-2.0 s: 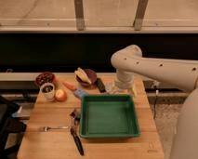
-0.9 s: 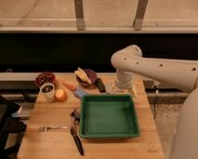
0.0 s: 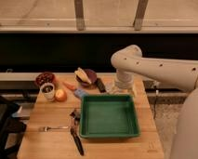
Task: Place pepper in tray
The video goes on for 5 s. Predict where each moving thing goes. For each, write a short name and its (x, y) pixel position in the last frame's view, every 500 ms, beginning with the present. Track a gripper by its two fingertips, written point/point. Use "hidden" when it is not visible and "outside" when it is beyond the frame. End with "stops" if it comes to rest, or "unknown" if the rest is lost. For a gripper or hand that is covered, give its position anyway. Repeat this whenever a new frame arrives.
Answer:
robot's right gripper: (114, 93)/(136, 97) (113, 92)/(135, 94) (96, 87)/(117, 83) (82, 86)/(102, 78) (82, 86)/(102, 79) (76, 84)/(95, 77) (62, 81)/(79, 72) (62, 81)/(78, 72) (57, 85)/(72, 74) (60, 86)/(74, 75) (64, 86)/(79, 77)

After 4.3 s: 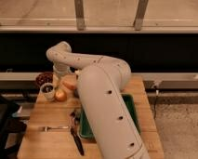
yellow-red apple: (61, 95) (61, 95) (61, 95) (61, 95) (61, 96) (61, 95) (61, 95) (61, 95) (60, 96) (64, 96) (66, 97)
purple bowl: (87, 78) (87, 78) (87, 78) (87, 78) (87, 78) (90, 77) (93, 76) stops
pale yellow food piece: (83, 75) (83, 75) (83, 75) (83, 76) (83, 76) (87, 76) (89, 76) (89, 75) hidden hidden hidden
robot's right gripper: (57, 86)/(72, 75) (63, 85)/(77, 76) (64, 87)/(79, 78) (61, 89)/(76, 81) (62, 92)/(77, 84) (66, 91)/(82, 84) (68, 89)/(84, 83) (67, 89)/(83, 83) (68, 89)/(80, 84) (72, 89)/(76, 87) (74, 88)/(75, 87)

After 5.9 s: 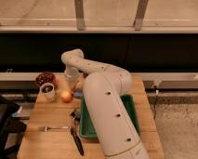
orange pepper: (73, 88) (73, 88) (73, 88) (72, 89) (72, 88) (71, 83) (71, 78) (77, 77) (84, 87) (91, 99) (93, 109)
robot's right gripper: (66, 90)/(79, 85) (67, 89)/(79, 84) (66, 90)/(79, 85) (67, 91)/(78, 87) (72, 90)/(73, 89) (72, 86)/(73, 85) (70, 78)/(71, 78) (76, 75)/(77, 74) (83, 82)/(84, 82) (90, 95)/(91, 95) (93, 107)/(96, 107)

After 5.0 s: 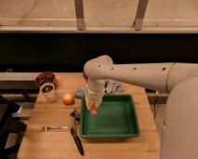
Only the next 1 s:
robot's right gripper: (93, 107)/(96, 107) (89, 109)/(100, 106) (84, 109)/(104, 104)

